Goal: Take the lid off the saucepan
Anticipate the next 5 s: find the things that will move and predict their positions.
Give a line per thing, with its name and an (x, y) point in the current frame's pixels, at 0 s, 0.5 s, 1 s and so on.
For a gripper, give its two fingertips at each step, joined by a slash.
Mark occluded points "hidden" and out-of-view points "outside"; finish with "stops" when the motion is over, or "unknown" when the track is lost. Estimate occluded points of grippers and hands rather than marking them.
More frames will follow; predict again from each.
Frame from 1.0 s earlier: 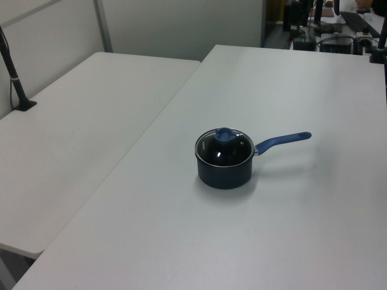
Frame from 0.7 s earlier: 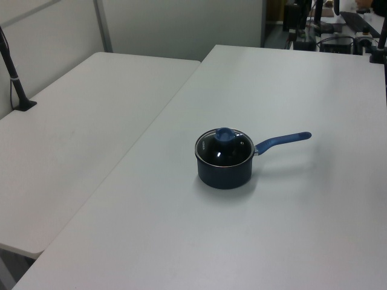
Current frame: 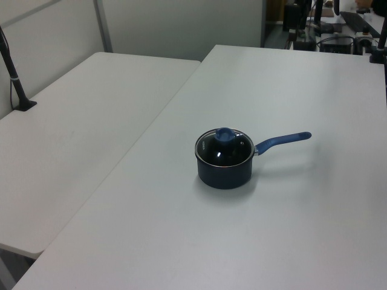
glass lid with blue knob: (224, 147) (224, 147) (224, 147) (224, 147) (224, 147) (222, 149) (237, 122) (277, 89) (304, 107) (302, 118) (302, 117)
gripper: (302, 30)/(293, 41) (283, 49)/(278, 61) (234, 113)/(219, 127) (228, 127)/(212, 143) (228, 126)/(213, 143) (227, 134)/(217, 149) (234, 116)/(225, 128) (282, 72)/(277, 82) (306, 98)/(302, 109) (305, 101)/(299, 116) (305, 33)/(288, 45)

